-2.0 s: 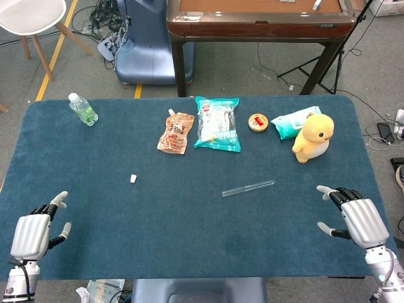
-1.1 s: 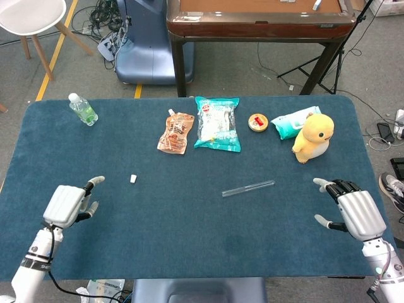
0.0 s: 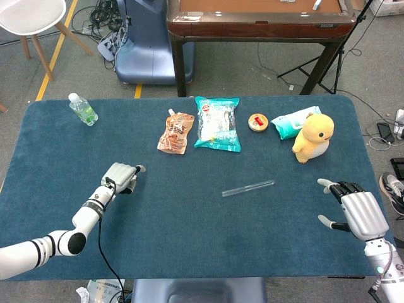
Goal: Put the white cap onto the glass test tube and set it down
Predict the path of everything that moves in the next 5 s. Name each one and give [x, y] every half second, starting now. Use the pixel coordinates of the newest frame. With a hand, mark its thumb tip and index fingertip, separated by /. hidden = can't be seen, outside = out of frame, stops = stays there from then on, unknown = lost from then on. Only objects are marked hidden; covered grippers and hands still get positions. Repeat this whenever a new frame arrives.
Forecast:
white cap: [133, 179] [133, 179] [132, 181] [129, 186] stops
left robot hand: [135, 177]/[145, 170] [129, 179]/[136, 175] [127, 183]/[133, 178] [119, 191]/[128, 183] [119, 195]/[128, 188] [122, 192]/[131, 182] [127, 194]/[133, 179] [128, 194]/[132, 183] stops

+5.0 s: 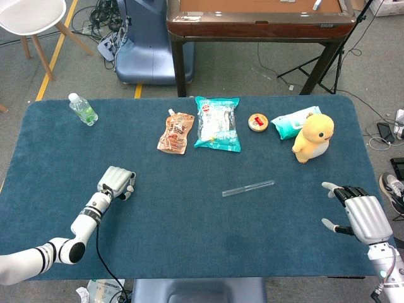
white cap: [130, 189] [130, 189] [131, 187] [136, 191] [137, 193] [137, 195] [137, 196] [137, 196] [137, 197] [134, 189] [131, 171]
glass test tube: [248, 188] [248, 188] [248, 188] [248, 188] [248, 188] [248, 188] [248, 188] [248, 188] [247, 188] [244, 184] [216, 183]
left robot hand: [129, 193]/[131, 186] [130, 192]/[131, 186] [131, 191]/[131, 185] [136, 194]/[137, 187] [136, 197]/[138, 190] [136, 199]/[138, 191] [136, 200]/[138, 192] [137, 200]/[138, 193] [136, 201]/[138, 193] [134, 193]/[134, 185] [130, 175]/[129, 167]
right robot hand: [322, 220]/[322, 184] [323, 220]/[323, 184] [323, 220]/[323, 184] [296, 212]/[293, 189] [264, 201]/[262, 190] [251, 195]/[250, 187] [246, 193]/[246, 187] [244, 193]/[245, 187] [243, 193]/[244, 187] [237, 187]/[239, 181] [206, 185]/[208, 177]

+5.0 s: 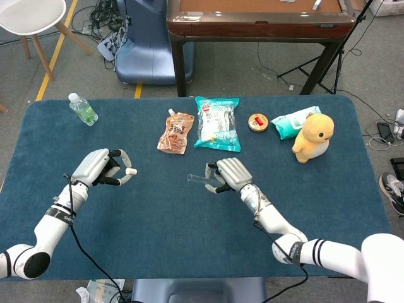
white cap: [131, 171] [145, 175] [156, 178] [160, 180] [162, 181] [164, 181] [165, 181] [171, 182] [194, 192] stops
glass test tube: [216, 183] [199, 184] [192, 185] [191, 186] [190, 187] [188, 187] [188, 187] [199, 186] [220, 189] stops
left robot hand: [130, 175]/[129, 167] [143, 179]/[143, 171] [155, 182]/[154, 174] [159, 184]/[159, 175] [161, 185]/[161, 176] [164, 186]/[163, 177] [165, 186]/[165, 177] [158, 182]/[164, 151] [150, 182]/[155, 152] [147, 186]/[153, 156] [146, 187]/[151, 157]
right robot hand: [206, 185]/[208, 177] [189, 186]/[190, 178] [183, 188]/[185, 180] [181, 189]/[183, 181] [180, 190]/[182, 182] [178, 190]/[180, 182] [177, 189]/[179, 182] [193, 190]/[194, 182] [218, 193]/[219, 187] [217, 194]/[219, 187] [217, 193]/[217, 183]

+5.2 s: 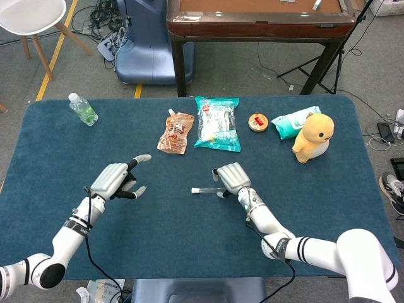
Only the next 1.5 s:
left robot hand: [145, 187]/[151, 157] [121, 183]/[124, 154] [86, 192]/[87, 169] [73, 211]/[73, 188]
right robot hand: [217, 193]/[216, 181] [247, 179]/[248, 167] [306, 187]/[309, 182] [324, 203]/[329, 199]

